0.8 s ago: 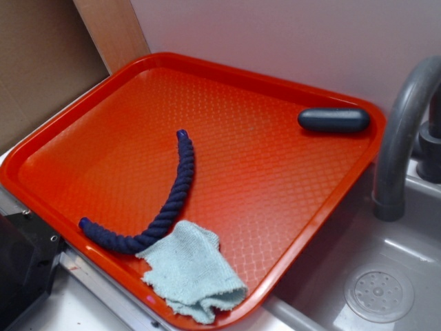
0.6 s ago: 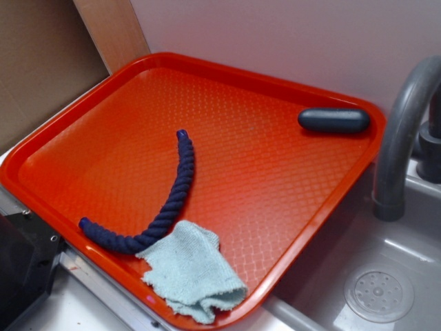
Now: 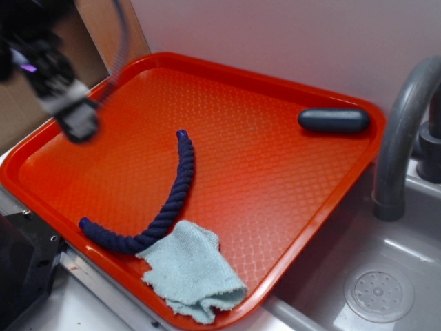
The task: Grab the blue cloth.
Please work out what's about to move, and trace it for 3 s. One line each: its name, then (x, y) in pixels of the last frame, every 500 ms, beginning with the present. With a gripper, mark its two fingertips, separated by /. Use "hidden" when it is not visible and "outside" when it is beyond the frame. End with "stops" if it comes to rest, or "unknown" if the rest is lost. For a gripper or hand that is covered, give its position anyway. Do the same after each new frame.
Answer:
light blue cloth: (194, 272) (195, 272) (201, 274) (207, 275) (194, 220) (176, 150) (158, 81)
robot's right gripper: (65, 91)/(88, 126) (170, 167)/(157, 215) (205, 213)/(162, 259) (238, 237)/(191, 279) (204, 268)/(175, 293) (182, 260)/(167, 274) (136, 50)/(132, 62)

